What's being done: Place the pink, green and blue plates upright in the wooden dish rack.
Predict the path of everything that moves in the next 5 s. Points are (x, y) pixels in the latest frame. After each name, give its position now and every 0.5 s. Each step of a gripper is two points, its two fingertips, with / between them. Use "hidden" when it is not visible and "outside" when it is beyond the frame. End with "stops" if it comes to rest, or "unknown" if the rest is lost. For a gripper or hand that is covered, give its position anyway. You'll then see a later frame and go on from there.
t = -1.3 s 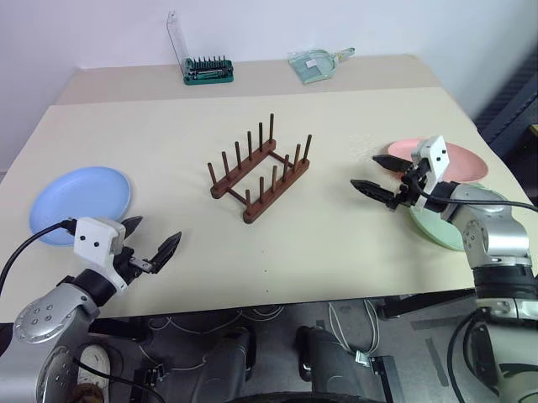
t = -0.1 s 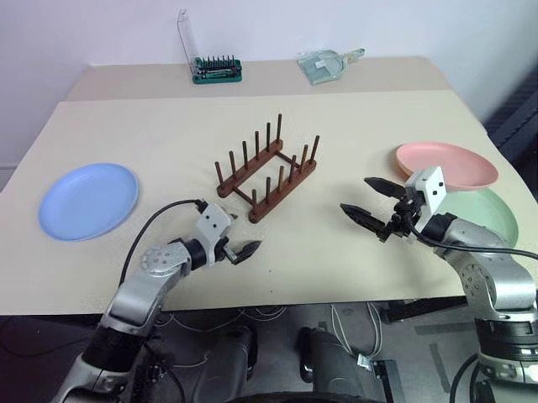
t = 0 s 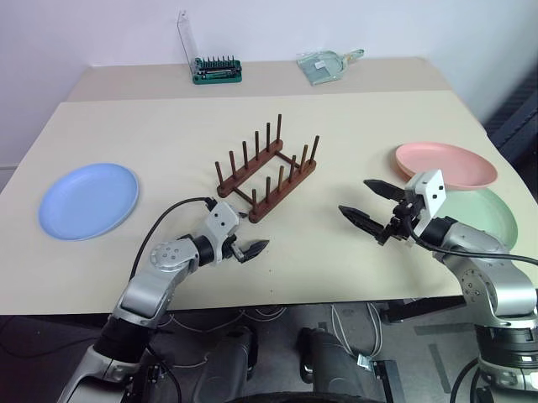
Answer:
wooden dish rack: (267, 171) (281, 184) (295, 196) (306, 206) (308, 206) (307, 196) (307, 186) stops
pink plate: (446, 165) (446, 165) (446, 165) (446, 165) (446, 165) (446, 165) (446, 165) (447, 163) (450, 160) (452, 157) (422, 140)
left gripper: (247, 215)/(270, 240) (251, 216)/(270, 245) (255, 217)/(270, 249) (251, 218)/(263, 249) (250, 263)/(251, 266) (254, 241)/(255, 243) (257, 218)/(259, 221) (258, 224)/(259, 227) (259, 232)/(260, 234) (260, 239)/(261, 242) (259, 234)/(260, 237)
right gripper: (338, 207)/(363, 181) (341, 216)/(365, 189) (343, 226)/(366, 198) (348, 234)/(369, 206) (358, 244)/(359, 241) (347, 231)/(348, 228) (335, 218)/(337, 216) (364, 209)/(366, 205) (400, 197)/(402, 192) (435, 185)/(439, 179) (410, 164)/(415, 159)

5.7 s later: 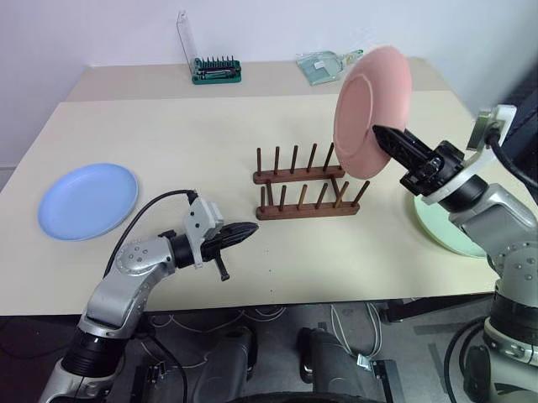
pink plate: (372, 113) (361, 155) stops
green plate: (466, 217) (466, 217) (466, 217) (466, 217) (465, 210) (493, 23) (363, 92) (313, 127) (314, 139) (316, 151) (317, 156)
right gripper: (372, 127)/(378, 125) (364, 145)/(390, 140) (442, 107)/(472, 99) (416, 233)/(445, 210) (429, 228)/(434, 222) (451, 53)/(469, 49) (355, 101)/(365, 98) (316, 120)/(324, 119) (317, 120)/(327, 120) (318, 121)/(330, 122) (320, 126)/(339, 118)

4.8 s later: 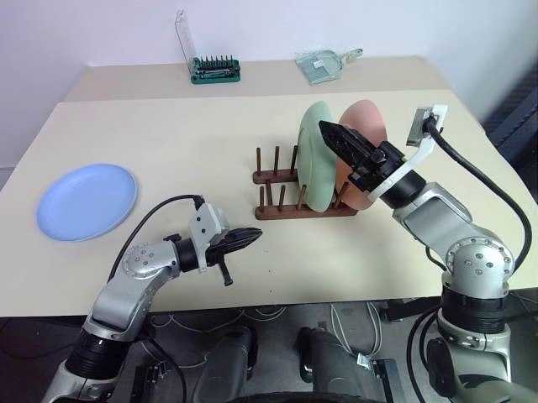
blue plate: (88, 201) (88, 201) (88, 201) (86, 201) (91, 196) (102, 187) (131, 132) (189, 81) (225, 64) (225, 58) (225, 56)
left gripper: (261, 230)/(262, 233) (255, 222)/(259, 228) (125, 191)/(154, 192) (44, 209)/(70, 203) (47, 223)/(58, 216) (50, 205)/(56, 201) (72, 138)/(77, 137) (123, 75)/(129, 73) (156, 51)/(163, 49) (155, 47)/(162, 44) (106, 19)/(144, 9)
right gripper: (319, 122)/(335, 123) (322, 133)/(344, 111) (282, 163)/(298, 125) (249, 186)/(257, 145) (247, 190)/(254, 149) (250, 190)/(258, 149) (246, 181)/(253, 136) (232, 164)/(239, 110) (227, 151)/(232, 103) (228, 137)/(228, 123) (226, 132)/(225, 126)

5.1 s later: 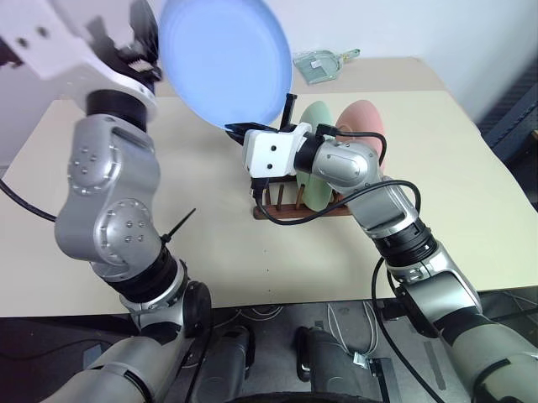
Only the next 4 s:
blue plate: (225, 55) (232, 53) (239, 51) (250, 95) (252, 123) (258, 134) (262, 151) (263, 158) (263, 158)
left gripper: (94, 13)/(140, 0) (92, 69)/(141, 64) (90, 126)/(143, 127) (151, 179)/(190, 193) (181, 196)/(215, 216) (192, 201)/(224, 223) (196, 202)/(228, 225) (198, 202)/(230, 225) (201, 202)/(232, 226)
right gripper: (225, 132)/(224, 125) (231, 94)/(236, 89) (236, 56)/(248, 53) (246, 93)/(255, 91) (246, 114)/(254, 112) (252, 118)/(259, 116) (247, 113)/(264, 110) (247, 114)/(275, 108) (250, 113)/(281, 102)

